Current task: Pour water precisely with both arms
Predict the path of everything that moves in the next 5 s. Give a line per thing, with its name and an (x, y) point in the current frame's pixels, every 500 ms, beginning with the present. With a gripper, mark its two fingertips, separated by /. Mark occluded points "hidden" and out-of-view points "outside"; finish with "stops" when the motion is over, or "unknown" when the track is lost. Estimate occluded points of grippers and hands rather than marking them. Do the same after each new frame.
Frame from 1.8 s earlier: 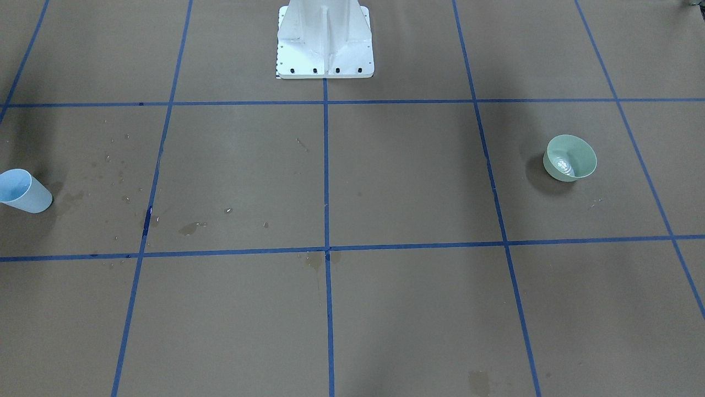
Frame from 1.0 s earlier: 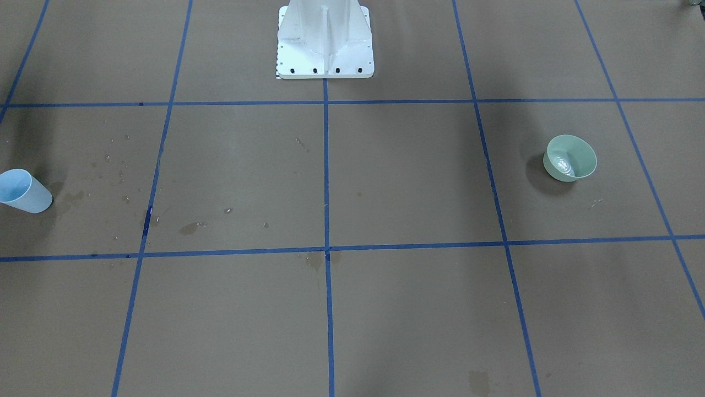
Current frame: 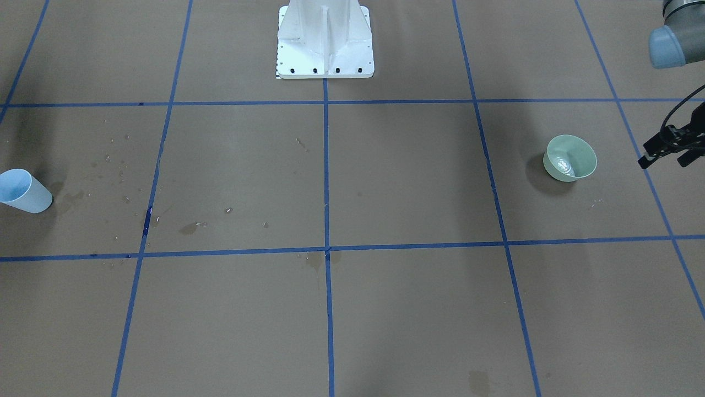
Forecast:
pale green bowl: (569, 158) (569, 158) (569, 158) (569, 158) (569, 158) (569, 158) (563, 156) (542, 158) (484, 172) (403, 192) (338, 202)
robot's left gripper: (683, 165)/(646, 165) (635, 169)/(602, 170) (613, 167)/(581, 167) (607, 160)/(575, 160) (600, 159)/(580, 159) (594, 160)/(584, 160) (584, 157)/(583, 157) (567, 153)/(566, 153) (526, 174)/(525, 174) (424, 188)/(423, 188) (361, 196)/(360, 197)

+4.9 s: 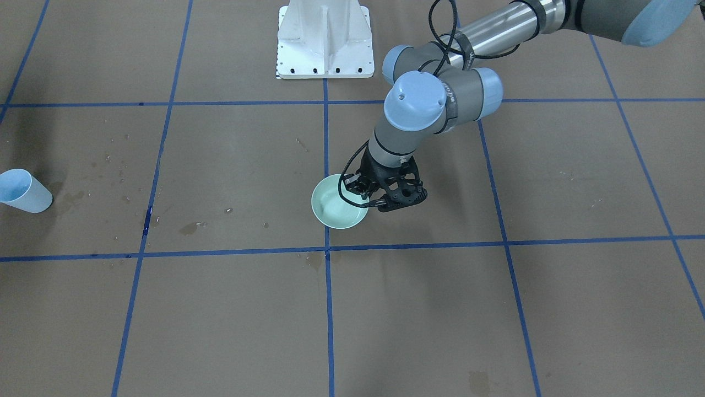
robot's left gripper: (365, 195)/(365, 196) (354, 198)/(352, 198) (362, 190)/(336, 195) (387, 189)/(348, 197) (406, 188)/(366, 196) (417, 185)/(378, 193) (425, 184)/(387, 193) (427, 184)/(389, 193) stops
robot's right gripper: outside outside outside outside outside outside (15, 137)/outside (45, 150)/(6, 138) (48, 158)/(7, 146) (49, 163)/(8, 151) (49, 174)/(7, 162)

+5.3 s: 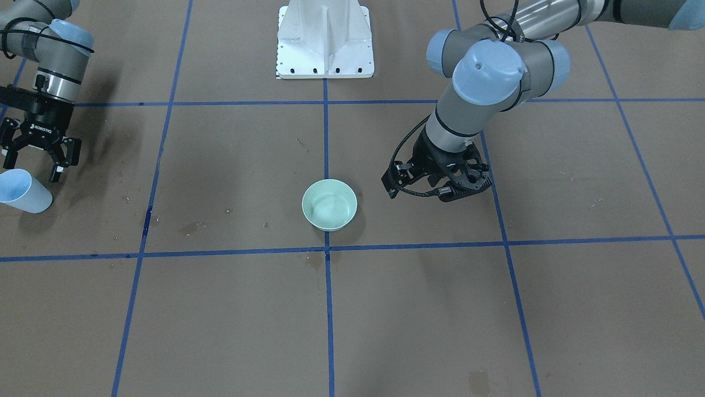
light blue cup: (24, 191) (24, 191) (24, 191) (24, 191) (19, 192) (15, 192) (10, 193) (7, 193) (7, 197) (6, 199) (3, 201)
robot's right gripper: (53, 180)/(12, 168) (58, 184)/(17, 174) (58, 188)/(18, 177) (55, 191)/(14, 179) (47, 193)/(6, 181) (38, 200)/outside (31, 202)/outside (26, 205)/outside (31, 215)/outside (25, 218)/outside (17, 220)/outside

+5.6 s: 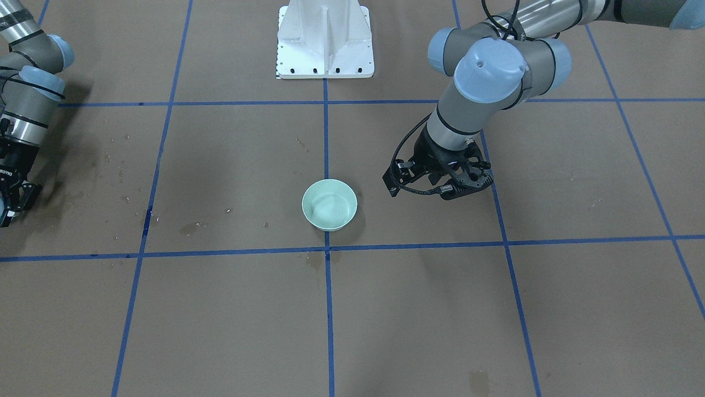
light blue cup: (0, 204) hidden (37, 229) (94, 227) (150, 213) (206, 194) (262, 176) (282, 173) (301, 170) (307, 171) (311, 172)
robot's left gripper: (430, 182)/(393, 192) (430, 179)/(393, 189) (431, 180)/(394, 189) (431, 180)/(394, 189) (442, 180)/(404, 189) (495, 175)/(452, 179) (529, 177)/(485, 180) (536, 178)/(492, 181) (540, 178)/(495, 182) (542, 178)/(498, 183) (546, 178)/(502, 182)
robot's right gripper: (3, 224)/outside (6, 236)/outside (63, 248)/(28, 249) (134, 233)/(100, 243) (196, 208)/(166, 224) (247, 183)/(220, 201) (278, 165)/(254, 181) (297, 157)/(275, 174) (309, 158)/(288, 175) stops

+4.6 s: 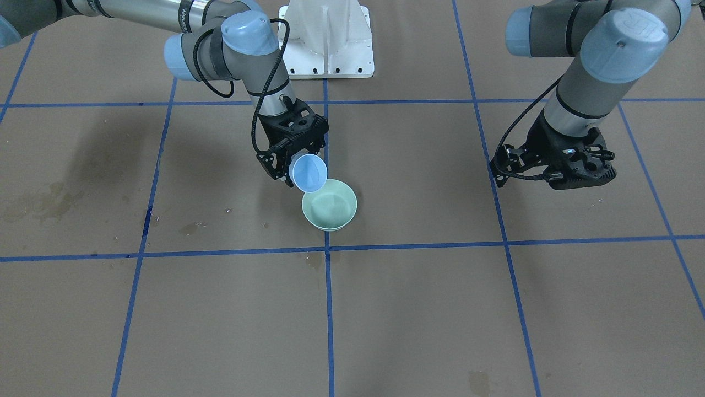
light blue cup: (307, 172) (312, 172) (316, 172) (318, 173) (320, 174) (313, 178) (302, 183) (291, 189) (207, 193) (115, 196) (23, 199)
robot's right gripper: (310, 158)/(288, 174) (313, 156)/(292, 172) (315, 153)/(293, 169) (320, 151)/(298, 167) (318, 150)/(296, 166) (319, 149)/(296, 165) (318, 152)/(294, 169) (308, 173)/(278, 189) (220, 202)/(182, 207) (84, 217)/(48, 208) (37, 220)/(5, 206)

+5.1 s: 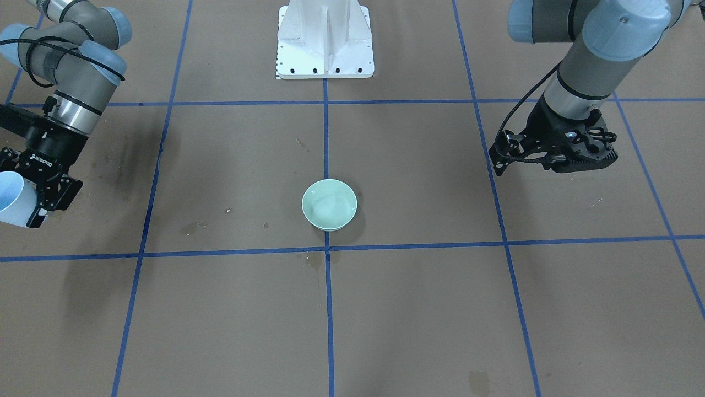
light blue cup: (13, 200) (32, 202) (24, 197) (27, 196) (37, 199) (37, 194) (31, 185) (25, 176) stops
robot's right gripper: (40, 220)/(9, 206) (60, 221)/(31, 208) (43, 216)/(15, 203) (48, 213)/(21, 200) (65, 217)/(38, 205) (53, 213)/(26, 201) (46, 201)/(20, 190) (43, 195)/(16, 184) (45, 191)/(19, 181) stops

